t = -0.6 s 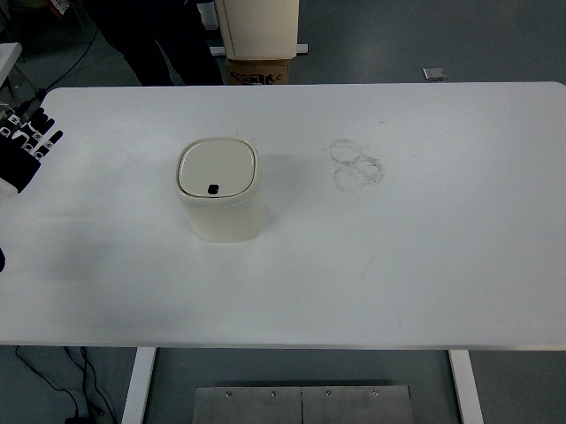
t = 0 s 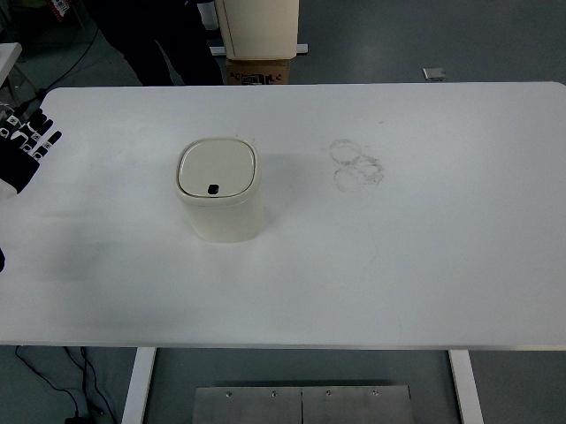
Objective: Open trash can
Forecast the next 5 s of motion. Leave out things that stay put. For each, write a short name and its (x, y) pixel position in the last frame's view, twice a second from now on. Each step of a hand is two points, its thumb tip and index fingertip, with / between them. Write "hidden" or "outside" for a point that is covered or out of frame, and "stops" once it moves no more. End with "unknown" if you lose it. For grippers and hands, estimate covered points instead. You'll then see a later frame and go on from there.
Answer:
black and white robot hand: (41, 110)/(23, 105) (47, 108)/(28, 99) (54, 106)/(33, 93) (75, 94)/(52, 74) (135, 112)/(123, 72) (162, 152)/(172, 102) (168, 184)/(203, 128) (184, 183)/(225, 130) (181, 203)/(225, 151) (187, 215)/(231, 163) (192, 217)/(235, 166)

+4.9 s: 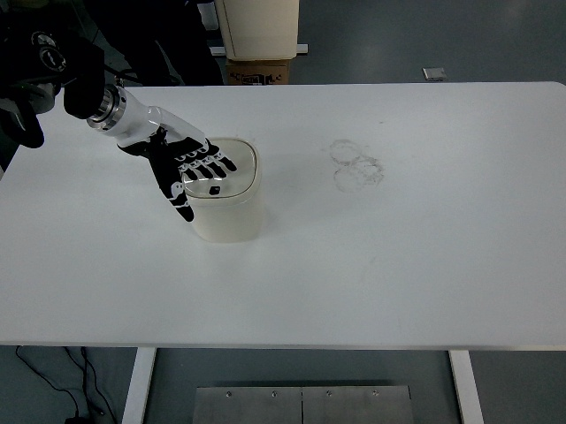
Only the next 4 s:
cream trash can with hinged lid: (221, 190) (221, 189) (221, 187) (219, 176) stops
black and white robot hand: (191, 220)/(235, 170) (196, 199)/(237, 148) (197, 175)/(234, 122) (159, 106)/(173, 56) (113, 93)/(117, 57) (66, 88)/(61, 67) (23, 86)/(10, 79) (25, 106)/(11, 98) (30, 113)/(15, 107)

